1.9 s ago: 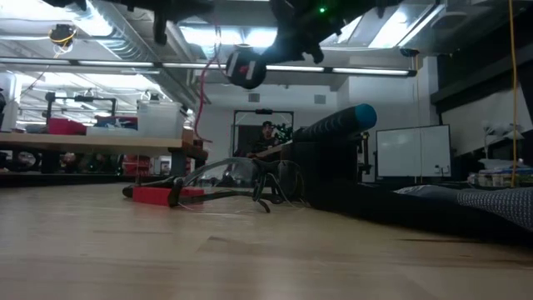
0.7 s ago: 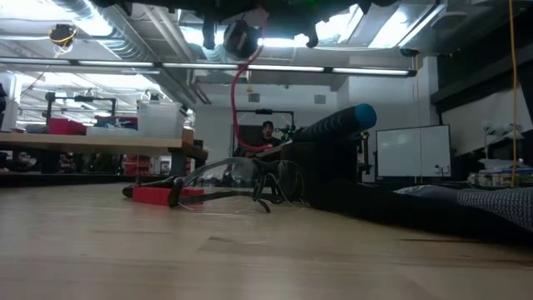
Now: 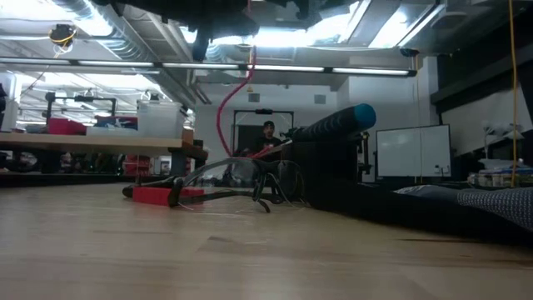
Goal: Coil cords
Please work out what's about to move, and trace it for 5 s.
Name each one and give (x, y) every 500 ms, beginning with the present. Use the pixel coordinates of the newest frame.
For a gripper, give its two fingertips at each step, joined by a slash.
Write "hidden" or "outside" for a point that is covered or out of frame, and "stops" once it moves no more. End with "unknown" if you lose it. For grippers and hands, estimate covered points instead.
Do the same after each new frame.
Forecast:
black cord spool: (232, 10) (252, 2) hidden (288, 37) (280, 65) (257, 67) (244, 50) (230, 33) (221, 19) (223, 12) (227, 8)
red cord: (227, 100) (227, 114) (228, 111) (229, 106) (229, 107) (231, 105) (231, 103) (230, 101) (229, 99) (242, 97) (258, 91)
robot's left gripper: (257, 30)/(257, 30) (245, 59)/(245, 59) (240, 63)/(240, 63) (239, 55)/(239, 55) (243, 48)/(243, 48) (247, 37)/(247, 37) (249, 32)/(249, 32) (252, 24)/(252, 24) (249, 37)/(249, 37) (246, 45)/(248, 40) (240, 58)/(244, 52)
robot's right gripper: outside outside outside (304, 31)/(304, 31) (297, 63)/(297, 63) (272, 66)/(272, 66) (260, 39)/(260, 39) (241, 33)/(241, 33) (239, 22)/(239, 22) (243, 14)/(243, 14) (250, 0)/(250, 0)

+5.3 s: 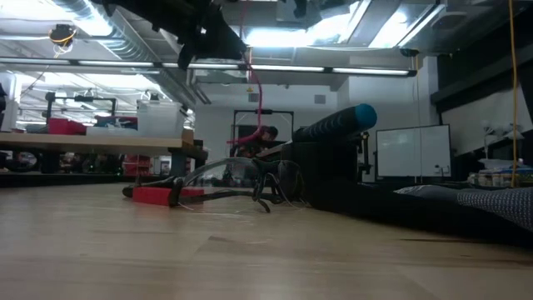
black cord spool: hidden hidden hidden hidden hidden (257, 6) (263, 16) (268, 45) (261, 73) (242, 66) (233, 48)
red cord: (259, 83) (259, 77) (260, 73) (259, 69) (256, 71) (238, 95) (232, 105) (234, 101) (240, 98) (247, 88) (249, 81)
robot's left gripper: (241, 56)/(245, 51) (242, 53)/(246, 47) (247, 40)/(251, 34) (247, 39)/(251, 33) (246, 43)/(246, 42) (233, 69)/(233, 69) (228, 77)/(228, 77) (226, 66)/(226, 66) (231, 57)/(231, 57) (236, 48)/(236, 48) (238, 42)/(238, 42)
robot's right gripper: outside outside outside outside outside outside (276, 9)/(276, 9) (286, 35)/(286, 35) (276, 66)/(276, 66) (258, 60)/(258, 60) (243, 49)/(243, 49)

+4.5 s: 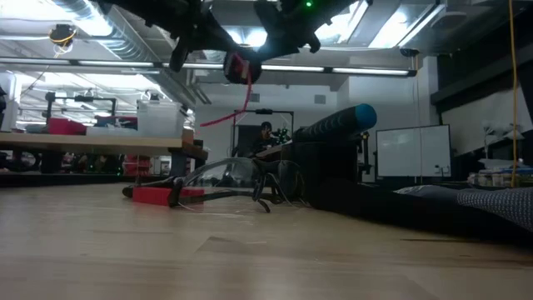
black cord spool: (242, 66) (233, 48) (223, 31) (218, 10) (225, 3) hidden hidden (238, 5) (247, 25) (256, 42) (257, 53)
red cord: (247, 88) (249, 81) (250, 75) (246, 55) (242, 53) (240, 54) (231, 58) (217, 73) (217, 78) (223, 77) (233, 72)
robot's left gripper: (236, 48)/(236, 48) (238, 42)/(238, 42) (239, 40)/(239, 40) (240, 38)/(241, 35) (240, 38)/(244, 28) (240, 36)/(243, 29) (238, 41)/(239, 41) (222, 68)/(222, 68) (220, 70)/(220, 69) (228, 58)/(228, 58) (233, 51)/(234, 50)
robot's right gripper: (258, 60)/(258, 60) (243, 49)/(243, 49) (238, 25)/(238, 25) (239, 8)/(239, 8) outside outside outside outside (262, 11)/(262, 11) (273, 38)/(273, 38) (279, 52)/(279, 52)

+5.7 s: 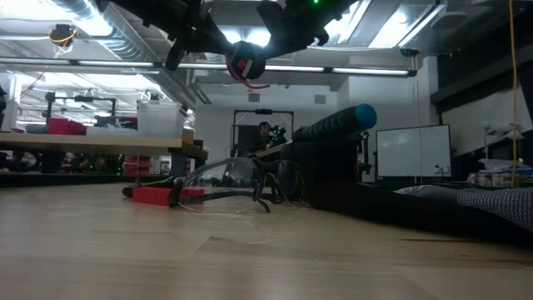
black cord spool: (246, 61) (244, 57) (243, 56) (243, 55) (242, 55) (242, 54) (243, 56) (244, 59) (246, 63) (249, 74) (240, 60)
red cord: (235, 73) (233, 69) (225, 62) (213, 52) (202, 43) (205, 37) (204, 40) (197, 40) (201, 44) (204, 47) (210, 33)
robot's left gripper: (233, 51)/(233, 51) (233, 51)/(234, 50) (233, 51)/(233, 51) (235, 47)/(236, 45) (235, 48)/(238, 41) (235, 42)/(238, 33) (226, 50)/(229, 42) (205, 48)/(208, 41) (197, 55)/(200, 49) (197, 54)/(197, 53) (206, 42)/(206, 42)
robot's right gripper: (262, 57)/(262, 57) (259, 52)/(259, 52) (259, 51)/(259, 51) (260, 51)/(260, 51) (260, 51)/(260, 51) (260, 51)/(260, 51) (261, 52)/(261, 52) (262, 56)/(262, 56) (264, 59)/(264, 59) (268, 69)/(268, 69) (260, 60)/(260, 60)

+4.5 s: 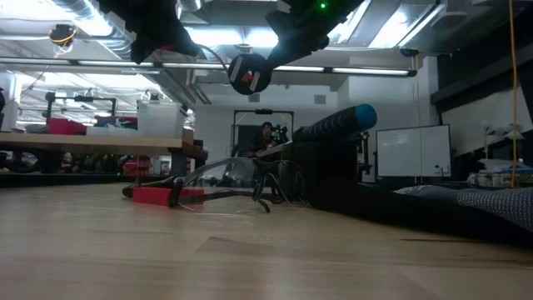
black cord spool: (249, 74) (240, 60) (236, 52) (231, 33) (231, 18) (231, 10) (231, 5) (233, 3) (237, 5) (241, 7) (245, 14)
red cord: (204, 47) (210, 33) (221, 33) (227, 28) (229, 19) (229, 16) (229, 15) (229, 18) (229, 25) (228, 32) (226, 39)
robot's left gripper: (197, 54)/(197, 53) (206, 42)/(206, 42) (238, 29)/(238, 29) (242, 20)/(242, 20) (252, 25)/(252, 25) (245, 22)/(245, 22) (244, 23)/(244, 23) (237, 40)/(238, 40) (236, 41)/(238, 40) (235, 44)/(237, 43) (232, 52)/(232, 52)
robot's right gripper: (268, 69)/(268, 69) (260, 60)/(260, 60) (253, 49)/(253, 49) (251, 34)/(251, 34) (250, 18)/(250, 18) outside outside (253, 8)/(253, 8) (256, 5)/(256, 5) (261, 2)/(261, 2) (268, 19)/(268, 19)

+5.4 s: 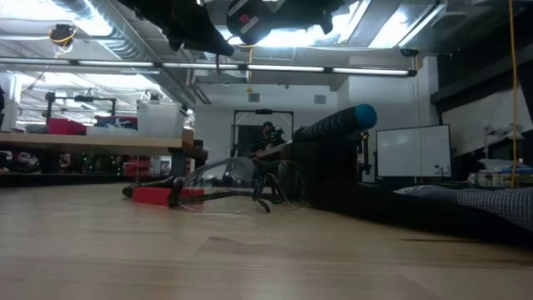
black cord spool: (249, 22) (250, 24) (252, 26) (266, 34) (210, 168) stops
red cord: (224, 43) (223, 46) (222, 48) (231, 47) (200, 132) (239, 168) stops
robot's left gripper: (231, 53)/(232, 53) (228, 60)/(228, 60) (228, 60)/(229, 59) (226, 60)/(226, 59) (220, 68)/(220, 67) (219, 70)/(219, 69) (188, 108)/(192, 104) (197, 143)/(204, 140) (195, 155)/(202, 151) (197, 154)/(205, 151) (202, 152)/(209, 148)
robot's right gripper: (271, 25)/(271, 25) (271, 26)/(271, 26) (276, 32)/(276, 32) (290, 49)/(290, 49) (297, 56)/(297, 56) stops

